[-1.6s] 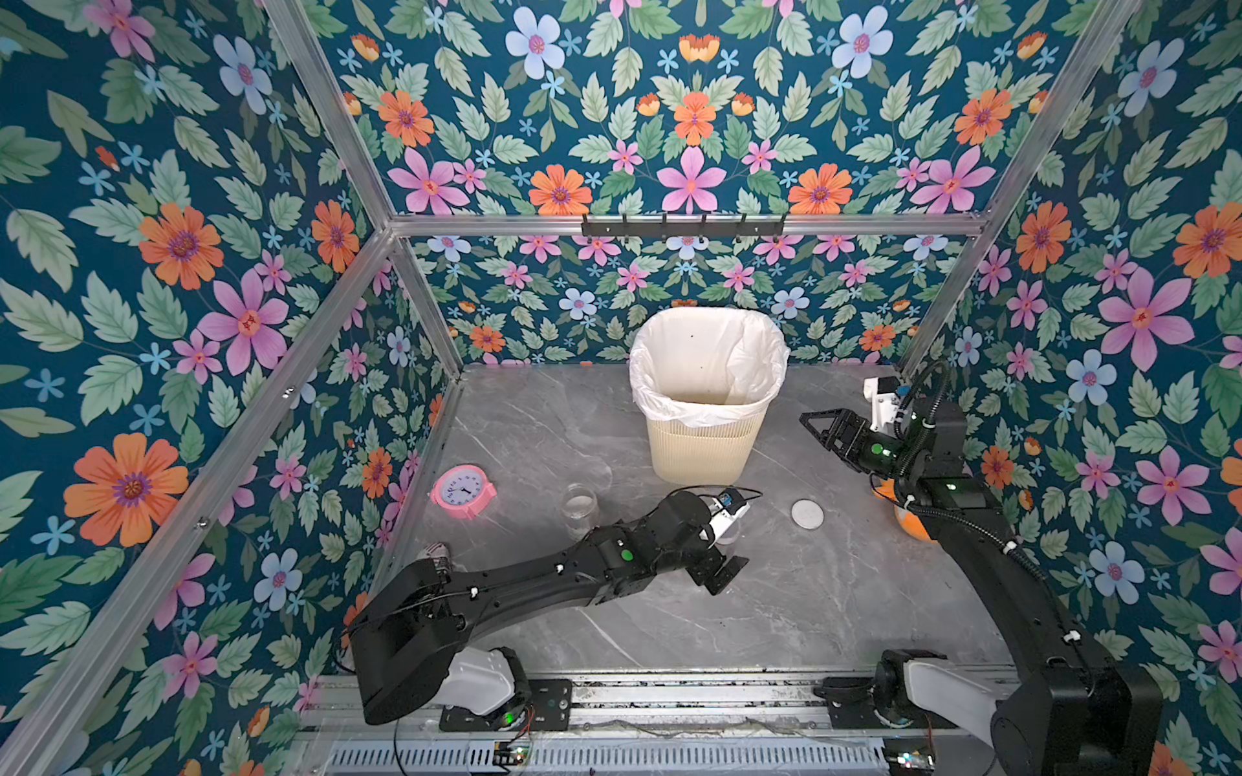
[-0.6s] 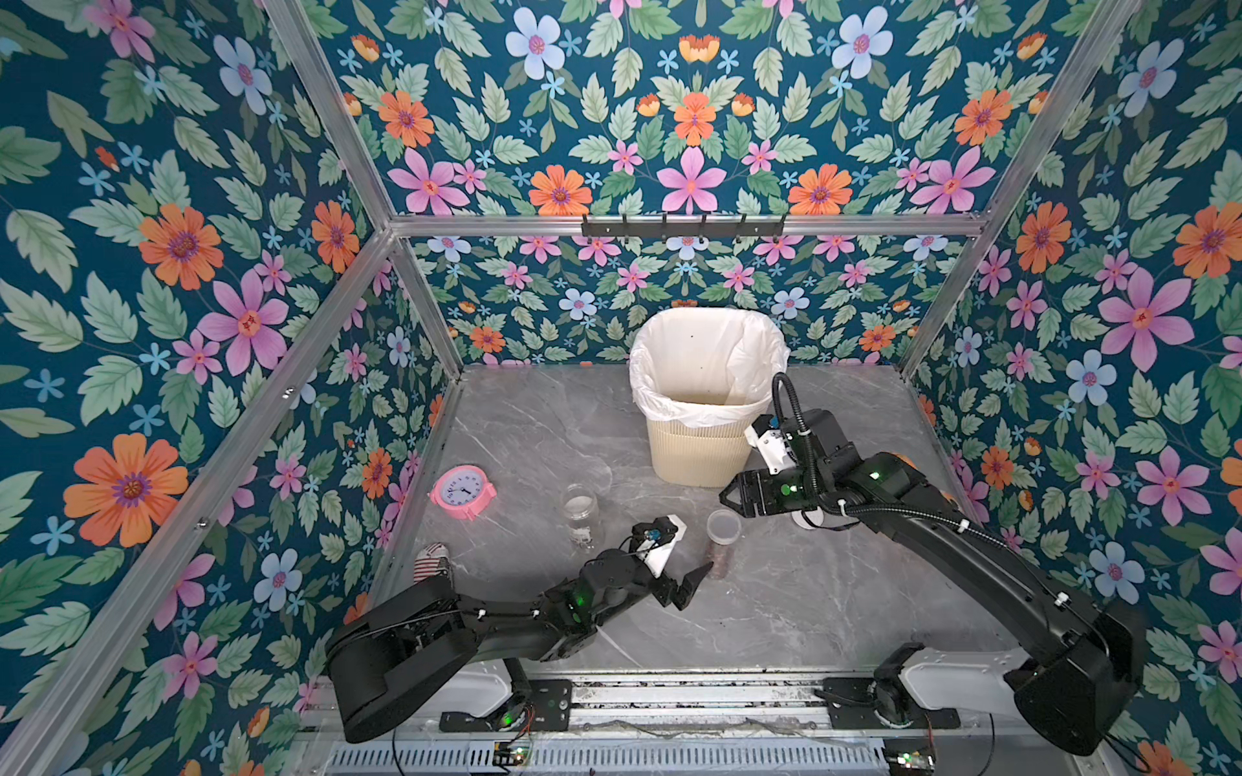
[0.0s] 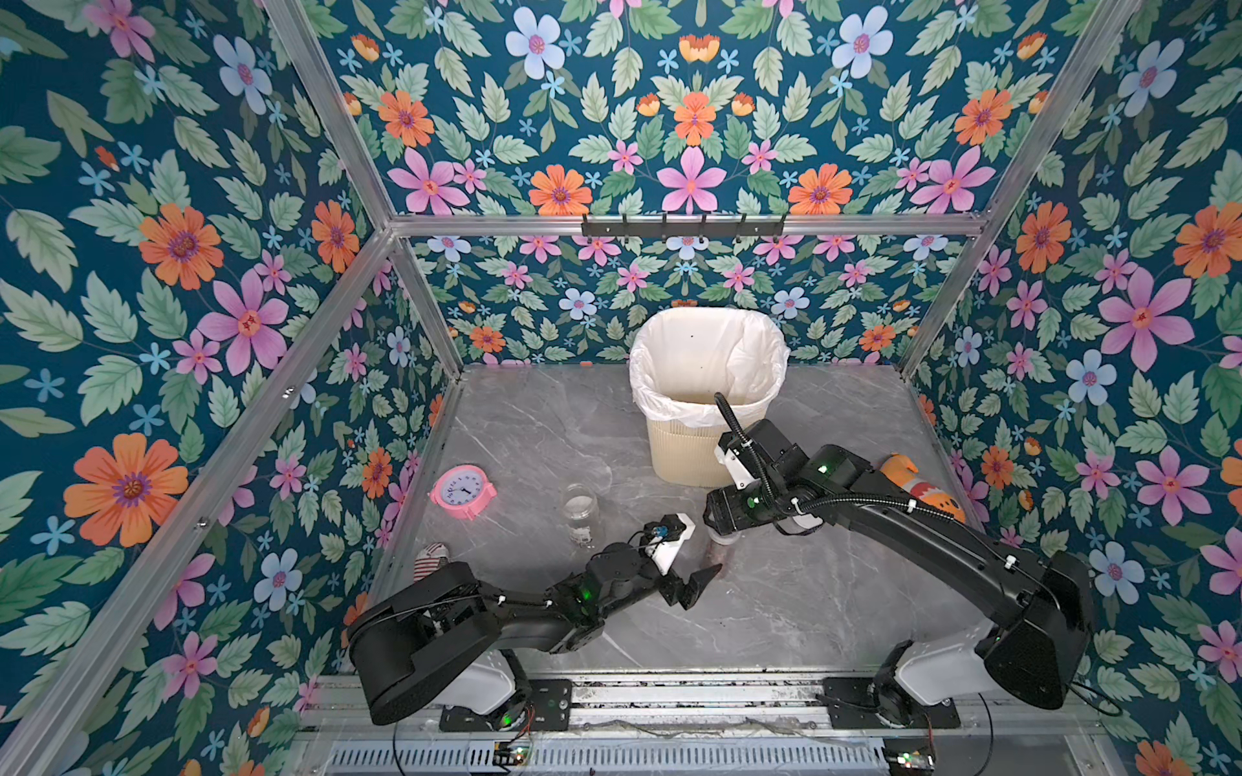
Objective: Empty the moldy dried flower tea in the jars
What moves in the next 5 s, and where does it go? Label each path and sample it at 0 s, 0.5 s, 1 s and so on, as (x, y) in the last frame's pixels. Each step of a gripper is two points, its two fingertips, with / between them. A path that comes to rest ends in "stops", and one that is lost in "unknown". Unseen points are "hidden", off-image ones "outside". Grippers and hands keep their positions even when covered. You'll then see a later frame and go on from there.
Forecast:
clear jar of dried flower tea: (720, 543) (720, 543) (720, 543) (715, 546) (710, 553) (712, 565) (713, 571) (714, 572) (715, 568) (718, 562) (721, 558)
translucent jar lid: (724, 524) (724, 524) (724, 524) (721, 524) (716, 528) (713, 539) (714, 548) (718, 557) (720, 554) stops
robot's left gripper: (687, 529)/(718, 566) (690, 527)/(721, 564) (709, 525)/(737, 569) (726, 522)/(746, 563) (727, 526)/(742, 557) (730, 527)/(742, 554) (709, 536)/(730, 575) (711, 551)/(729, 587) (719, 549)/(735, 583) (709, 552)/(727, 591) (702, 553)/(720, 595)
robot's right gripper: (706, 520)/(742, 511) (709, 525)/(736, 517) (713, 521)/(739, 514) (716, 523)/(738, 519) (713, 522)/(734, 516) (714, 526)/(741, 519) (717, 528)/(744, 522) (713, 536)/(742, 529) (708, 552)/(739, 541) stops

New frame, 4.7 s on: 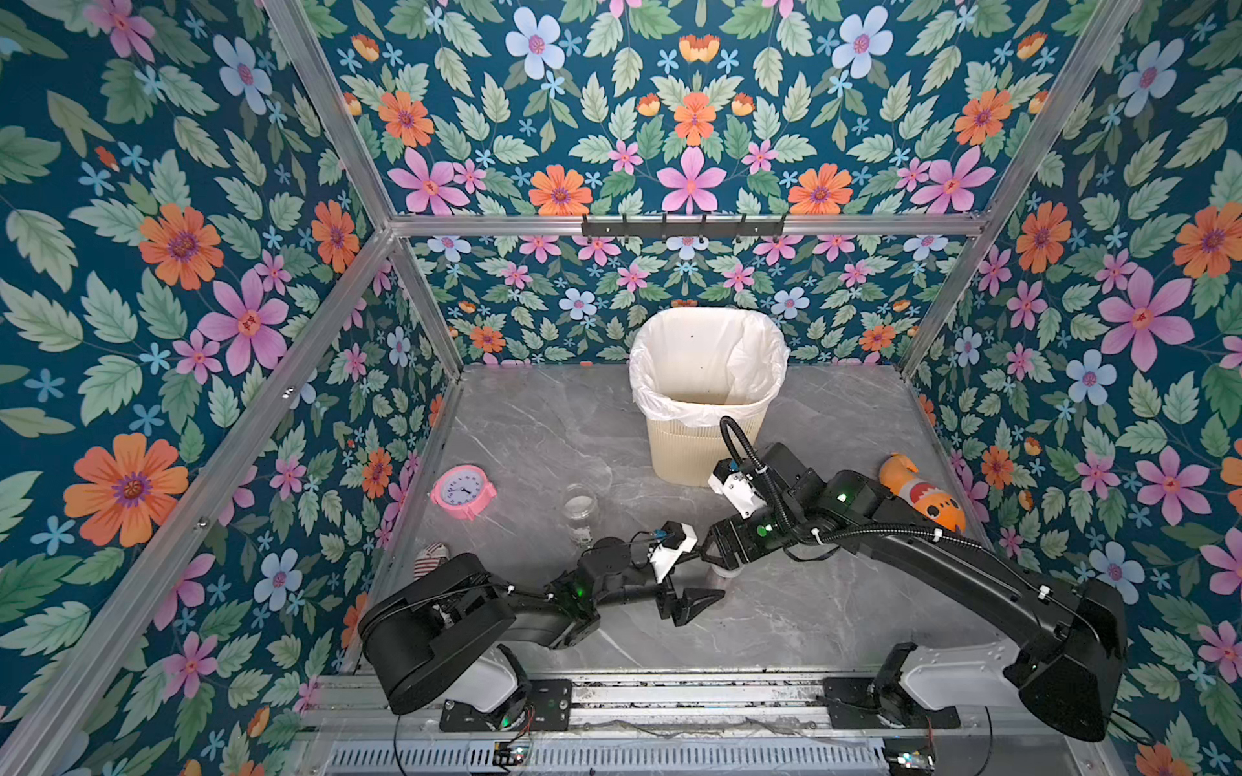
clear jar of dried flower tea: (720, 559) (722, 557) (724, 556) (724, 554) (712, 555) (702, 561) (704, 560) (712, 565) (715, 554) (710, 534) (706, 530)
translucent jar lid: (722, 547) (725, 545) (729, 543) (731, 539) (723, 533) (717, 532) (722, 528) (735, 529) (739, 519) (730, 501) (726, 497)
robot's left gripper: (704, 553)/(722, 593) (699, 553)/(717, 594) (697, 549)/(715, 589) (719, 537)/(735, 582) (738, 536)/(745, 570) (738, 540)/(742, 564) (735, 535)/(741, 558) (744, 543)/(746, 566) (743, 545)/(745, 568) (729, 506)/(741, 526) (728, 505)/(740, 525)
robot's right gripper: (702, 556)/(735, 542) (702, 561)/(736, 544) (714, 564)/(738, 551) (722, 549)/(746, 538) (723, 541)/(744, 533) (720, 536)/(741, 528) (727, 529)/(750, 523) (735, 538)/(751, 529) (739, 560)/(752, 527) (723, 502)/(748, 491) (721, 491)/(740, 485)

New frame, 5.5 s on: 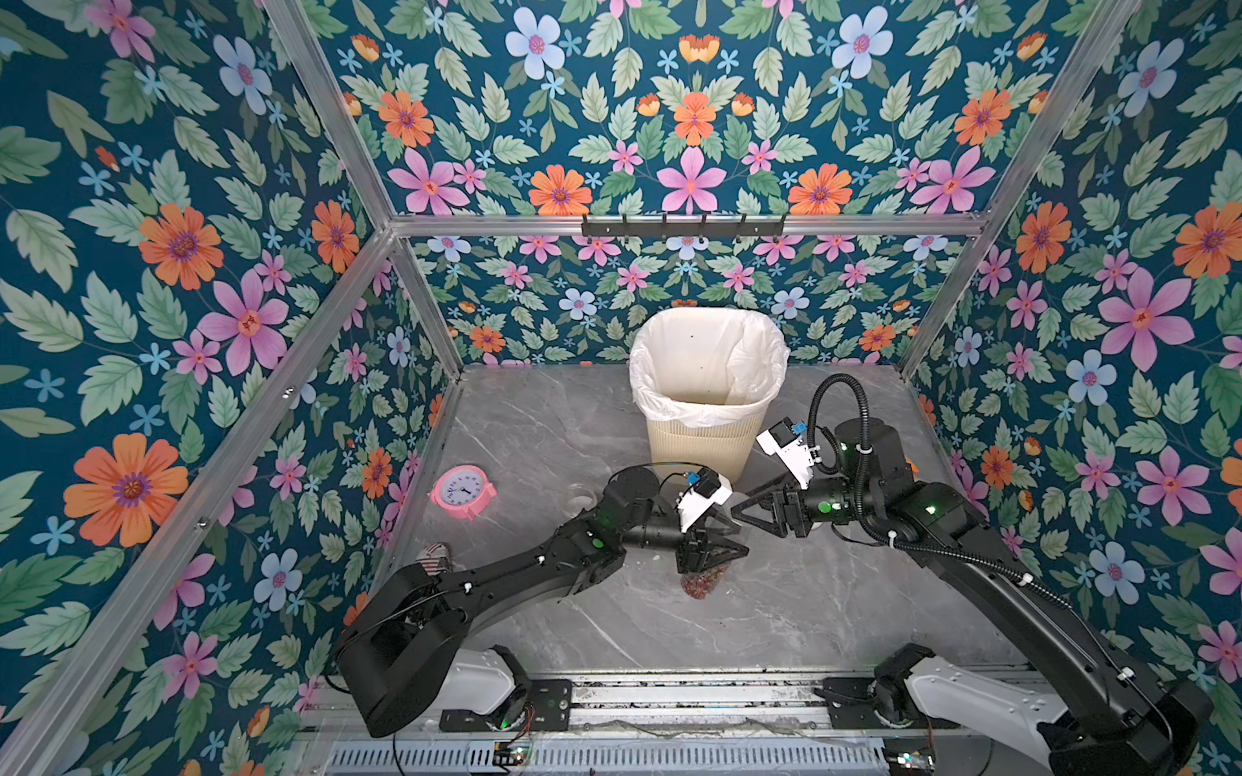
clear jar of dried flower tea: (712, 549) (724, 568) (718, 534) (715, 521) (715, 515) (716, 507) (715, 504) (714, 501) (711, 494) (710, 491) (714, 508)
translucent jar lid: (730, 508) (737, 526) (733, 497) (729, 485) (728, 481) (729, 475) (731, 471) (730, 469) (726, 463) (724, 460) (736, 475)
robot's left gripper: (744, 533)/(750, 554) (753, 551)/(752, 574) (735, 505)/(747, 526) (728, 497)/(742, 516) (728, 502)/(742, 522) (709, 498)/(732, 543) (721, 506)/(735, 546) (721, 508)/(732, 535) (717, 502)/(729, 527) (711, 497)/(726, 519) (727, 516)/(735, 542)
robot's right gripper: (731, 512)/(742, 501) (736, 537)/(736, 514) (724, 501)/(740, 482) (714, 488)/(732, 474) (713, 490)/(726, 479) (724, 476)/(738, 466) (723, 475)/(735, 466) (720, 473)/(731, 464) (720, 450)/(740, 446) (719, 456)/(734, 457) (728, 478)/(737, 470)

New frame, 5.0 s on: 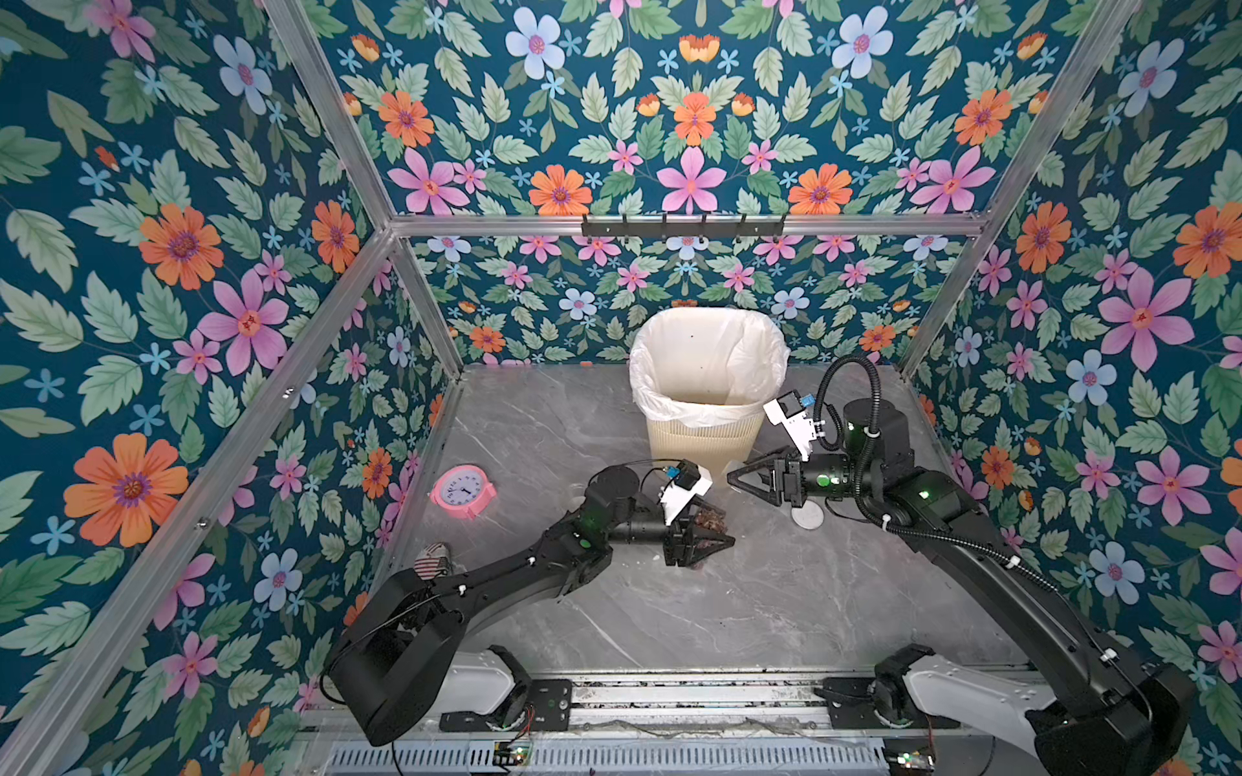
clear jar of dried flower tea: (714, 508) (712, 543) (710, 522) (707, 519) (709, 531) (709, 535) (701, 504) (697, 493) (700, 521) (704, 532) (699, 510)
translucent jar lid: (736, 475) (741, 502) (737, 485) (732, 479) (736, 492) (738, 502) (726, 473) (719, 462) (729, 485) (735, 497) (725, 474)
robot's left gripper: (727, 516)/(735, 542) (738, 539)/(736, 565) (729, 513)/(736, 538) (722, 506)/(732, 529) (730, 519)/(736, 542) (735, 539)/(735, 562) (708, 490)/(722, 510) (705, 486)/(720, 506) (719, 514)/(728, 537) (732, 541)/(733, 565) (712, 501)/(724, 524)
robot's right gripper: (728, 478)/(737, 470) (740, 514)/(736, 493) (729, 479)/(738, 464) (719, 477)/(733, 468) (727, 496)/(733, 482) (741, 531)/(732, 499) (722, 463)/(740, 456) (710, 458)/(728, 455) (722, 486)/(728, 476) (737, 522)/(730, 491) (725, 476)/(737, 461)

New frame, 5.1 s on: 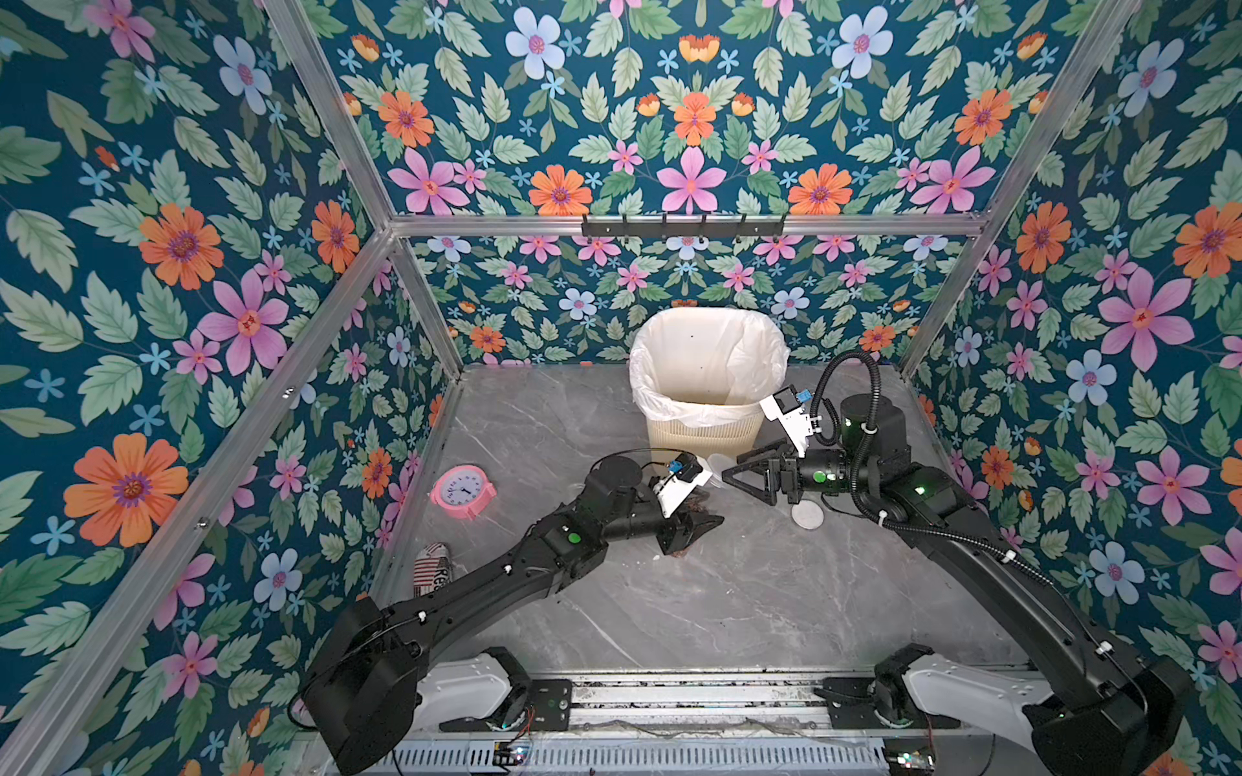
clear jar of dried flower tea: (699, 506) (699, 504) (701, 526) (701, 523) (698, 513) (697, 505) (701, 524) (704, 533) (698, 513) (698, 518) (704, 547)
translucent jar lid: (724, 469) (722, 469) (732, 489) (734, 489) (729, 480) (725, 472) (734, 491) (737, 504) (727, 481) (729, 484) (742, 512)
robot's left gripper: (711, 498)/(723, 521) (715, 500)/(727, 523) (723, 520)/(729, 545) (730, 534)/(730, 558) (712, 501)/(723, 525) (708, 495)/(720, 519) (726, 531)/(731, 555) (729, 536)/(731, 561) (705, 496)/(718, 520) (705, 496)/(718, 519) (730, 550)/(731, 573)
robot's right gripper: (723, 475)/(736, 461) (717, 475)/(728, 465) (730, 500)/(733, 484) (741, 535)/(736, 499) (722, 480)/(731, 460) (714, 473)/(722, 462) (732, 513)/(732, 492) (740, 533)/(730, 497) (718, 474)/(728, 465) (716, 472)/(724, 466) (740, 530)/(735, 507)

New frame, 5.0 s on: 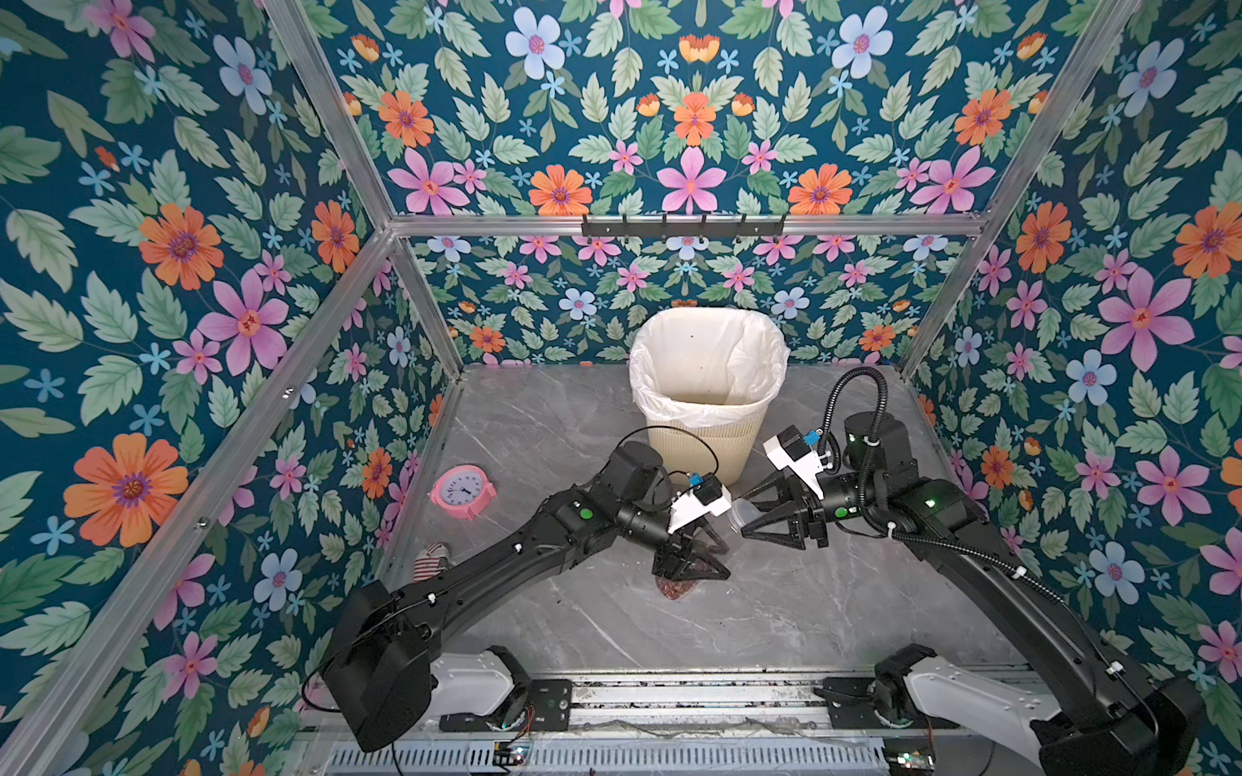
clear jar of dried flower tea: (704, 549) (699, 522) (695, 508) (697, 530) (702, 536) (696, 522) (696, 522) (697, 524) (698, 523) (692, 509) (688, 499)
translucent jar lid: (743, 514) (733, 489) (727, 477) (734, 497) (740, 509) (736, 490) (749, 480) (764, 472) (780, 472) (776, 514) (772, 550)
robot's left gripper: (731, 553)/(731, 575) (720, 514)/(727, 540) (705, 496)/(718, 519) (720, 531)/(726, 556) (732, 541)/(731, 568) (718, 516)/(726, 541) (721, 516)/(728, 542) (720, 524)/(727, 550) (712, 522)/(720, 547) (700, 499)/(711, 523) (695, 491)/(708, 513)
robot's right gripper: (741, 532)/(735, 508) (733, 501)/(737, 477) (718, 472)/(726, 464) (733, 510)/(733, 493) (750, 539)/(738, 501) (729, 494)/(731, 472) (729, 495)/(730, 479) (736, 481)/(738, 468) (769, 469)/(786, 464) (768, 530)/(790, 528) (759, 554)/(784, 553)

